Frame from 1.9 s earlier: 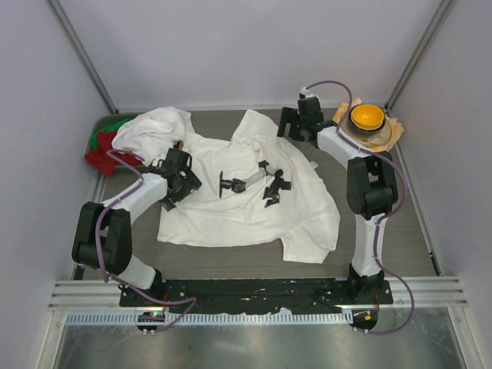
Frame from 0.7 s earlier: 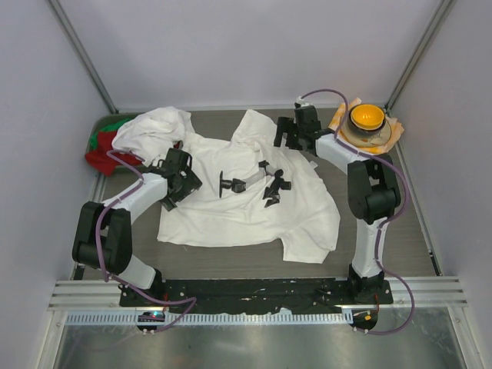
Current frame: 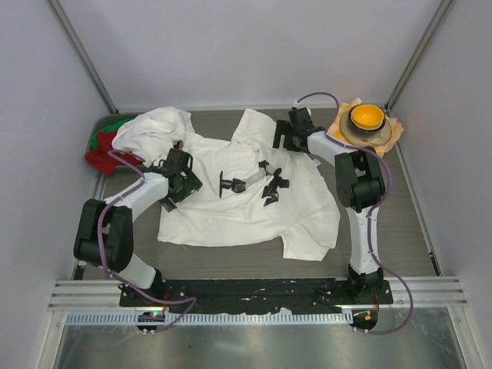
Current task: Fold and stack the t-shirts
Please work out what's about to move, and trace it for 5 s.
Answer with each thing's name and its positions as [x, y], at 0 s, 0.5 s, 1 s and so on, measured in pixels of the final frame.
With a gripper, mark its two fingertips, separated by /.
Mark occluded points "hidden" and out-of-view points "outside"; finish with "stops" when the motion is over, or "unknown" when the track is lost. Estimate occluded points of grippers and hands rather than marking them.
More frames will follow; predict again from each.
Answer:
white t-shirt with robot arm print: [250, 191] [264, 179] [268, 176] [268, 176] [267, 176] [266, 176] [266, 176] [265, 175] [262, 174] stops
robot's left gripper: [176, 206]/[196, 189] [181, 198]/[200, 182] [181, 179]/[200, 162] [170, 234]/[192, 218] [170, 234]/[189, 218] [176, 219]/[179, 216] [178, 216]/[178, 215] [176, 205]/[176, 204] [166, 198]/[167, 198] [168, 198]/[168, 198] [171, 199]/[171, 199]
robot's right gripper: [277, 146]/[299, 149] [303, 134]/[324, 140] [305, 131]/[329, 139] [303, 194]/[329, 201] [305, 205]/[330, 211] [304, 206]/[329, 212] [305, 216]/[329, 222] [312, 237]/[333, 246] [310, 238]/[330, 248] [315, 234]/[315, 234] [319, 221]/[319, 221]

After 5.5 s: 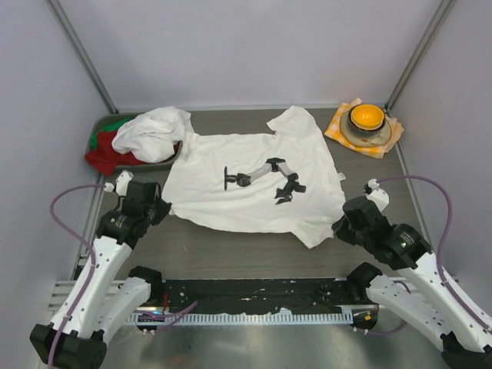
robot's left gripper: [167, 205]/[168, 205] [166, 217]/[166, 217] [172, 210]/[172, 210] [169, 202]/[169, 202] [168, 200]/[169, 199] [160, 206]/[175, 186] [158, 211]/[174, 190] stops
robot's right gripper: [334, 227]/[334, 227] [336, 212]/[336, 212] [323, 200]/[324, 200] [328, 189]/[329, 189] [322, 177]/[322, 177] [294, 154]/[316, 163] [299, 162]/[323, 171] [295, 188]/[305, 192] [295, 195]/[304, 199] [296, 199]/[305, 202] [298, 200]/[301, 201]

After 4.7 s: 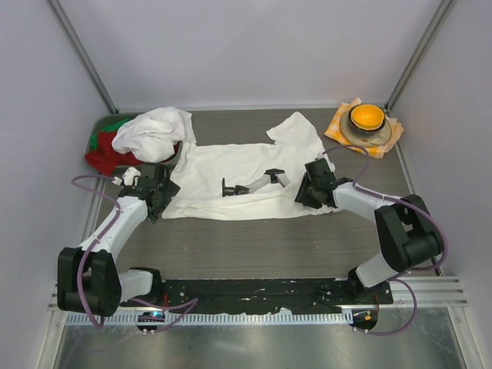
robot's left gripper: [157, 214]/[174, 193] [157, 215]/[174, 194] [157, 216]/[174, 195] [157, 216]/[174, 195] [157, 216]/[174, 195] [160, 215]/[179, 197] [166, 205]/[178, 193] [172, 203]/[180, 195] [172, 204]/[179, 197] [171, 206]/[178, 199] [173, 206]/[174, 205]
robot's right gripper: [296, 200]/[304, 203] [298, 200]/[302, 201] [301, 199]/[303, 199] [297, 184]/[298, 184] [271, 162]/[293, 168] [269, 163]/[293, 167] [271, 196]/[295, 198] [271, 201]/[294, 203] [269, 200]/[292, 201] stops

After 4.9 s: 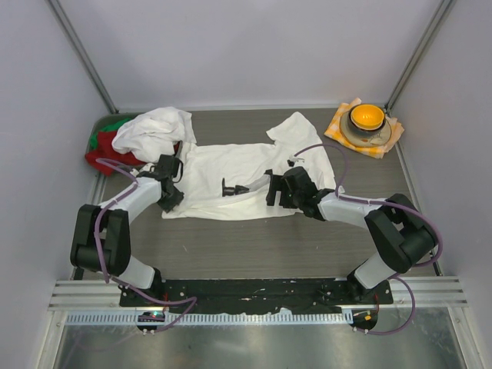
white t-shirt with robot arm print: [258, 175] [258, 175] [258, 175] [258, 175] [257, 175] [256, 179] [260, 190] [261, 194] [261, 194] [261, 194] [255, 199]
robot's left gripper: [171, 208]/[176, 203] [172, 198]/[172, 198] [164, 186]/[182, 169] [179, 194]/[200, 177] [184, 203]/[205, 189] [173, 220]/[194, 205] [161, 237]/[182, 219] [175, 214]/[197, 198] [187, 209]/[208, 194] [183, 215]/[203, 200] [176, 230]/[195, 212]
robot's right gripper: [267, 199]/[290, 200] [267, 199]/[290, 200] [269, 200]/[291, 201] [283, 192]/[309, 195] [295, 193]/[320, 198] [301, 196]/[325, 204] [306, 220]/[331, 231] [314, 193]/[342, 202] [304, 201]/[331, 209] [303, 205]/[330, 212] [306, 208]/[333, 214]

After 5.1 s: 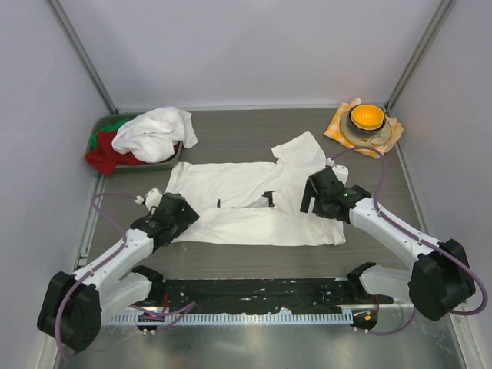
robot's left gripper: [174, 232]/[194, 215] [169, 213]/[188, 193] [170, 213]/[190, 194] [170, 212]/[190, 194] [168, 211]/[188, 192] [171, 212]/[192, 195] [185, 191]/[208, 177] [192, 169]/[214, 157] [191, 199]/[215, 189] [196, 219]/[222, 211] [195, 231]/[221, 227]
robot's right gripper: [307, 208]/[333, 214] [318, 212]/[346, 217] [325, 224]/[343, 225] [336, 230]/[336, 230] [340, 219]/[341, 219] [328, 212]/[355, 213] [298, 174]/[325, 179] [301, 143]/[323, 153] [269, 177]/[293, 181] [264, 218]/[290, 215] [269, 228]/[294, 225]

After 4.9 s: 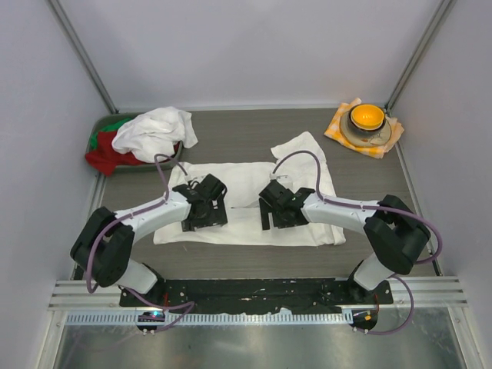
white t-shirt with robot arm print: [254, 199] [253, 203] [252, 208] [250, 218] [247, 226] stops
robot's left gripper: [195, 229]/[221, 223] [199, 234]/[225, 230] [197, 246]/[223, 243] [196, 257]/[223, 254] [187, 267]/[215, 262] [190, 249]/[218, 241] [172, 200]/[197, 188] [155, 197]/[174, 182] [159, 195]/[176, 182] [159, 198]/[168, 192] [160, 196]/[160, 196]
robot's right gripper: [268, 226]/[293, 222] [264, 231]/[289, 228] [267, 244]/[292, 240] [266, 253]/[292, 249] [266, 260]/[293, 256] [258, 240]/[286, 234] [296, 151]/[321, 158] [298, 138]/[320, 147] [295, 138]/[317, 147] [294, 141]/[316, 150] [293, 144]/[314, 152]

